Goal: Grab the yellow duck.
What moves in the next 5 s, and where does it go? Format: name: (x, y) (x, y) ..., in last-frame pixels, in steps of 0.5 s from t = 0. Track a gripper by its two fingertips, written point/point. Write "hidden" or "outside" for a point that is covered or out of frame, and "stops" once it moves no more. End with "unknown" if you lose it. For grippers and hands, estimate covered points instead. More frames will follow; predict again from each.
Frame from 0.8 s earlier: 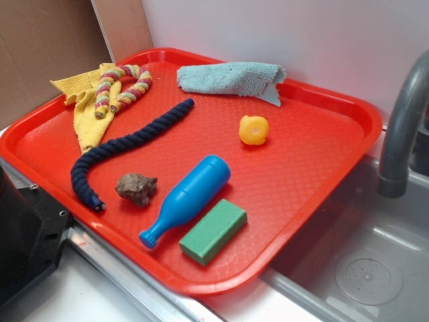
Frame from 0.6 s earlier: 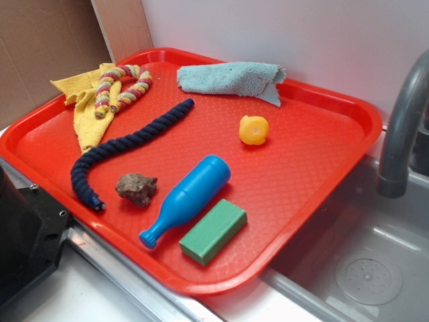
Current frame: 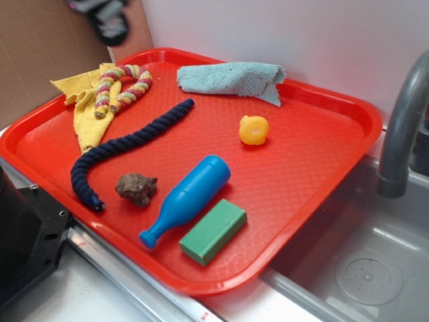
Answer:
yellow rubber duck: (254, 130) (254, 130) (254, 130) (254, 130) (254, 130) (252, 132) (259, 128) (264, 125) hidden (263, 125) (247, 95)
robot's right gripper: (123, 36)/(142, 60) (170, 44)/(185, 73) (226, 82)/(242, 115) (236, 109)/(252, 135) (274, 128)/(288, 156) (287, 136)/(299, 159) (256, 109)/(272, 142) (236, 120)/(258, 149) (237, 134)/(264, 159) (261, 136)/(285, 160) (249, 117)/(266, 136)

